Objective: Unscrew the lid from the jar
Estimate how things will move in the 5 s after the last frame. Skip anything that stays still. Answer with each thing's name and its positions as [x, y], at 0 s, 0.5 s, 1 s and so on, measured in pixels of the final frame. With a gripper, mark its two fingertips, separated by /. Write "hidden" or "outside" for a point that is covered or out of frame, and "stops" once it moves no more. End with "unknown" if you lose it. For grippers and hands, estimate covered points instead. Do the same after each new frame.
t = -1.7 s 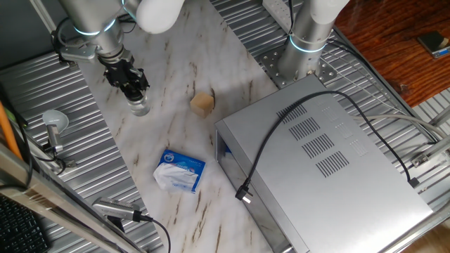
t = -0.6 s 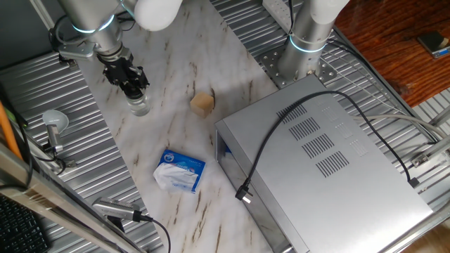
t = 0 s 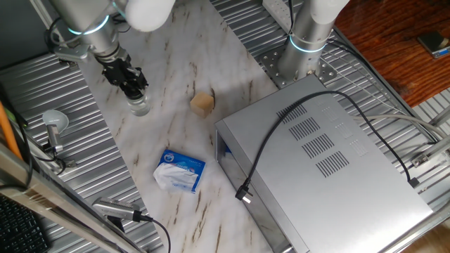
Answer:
black robot gripper: [126, 90]/[142, 93] [127, 91]/[142, 93] [127, 92]/[142, 93] [128, 92]/[143, 93] [128, 92]/[143, 93] [128, 92]/[143, 93] [129, 92]/[143, 92] [129, 92]/[143, 92] [122, 90]/[145, 91] [120, 87]/[142, 90] [116, 85]/[138, 87]

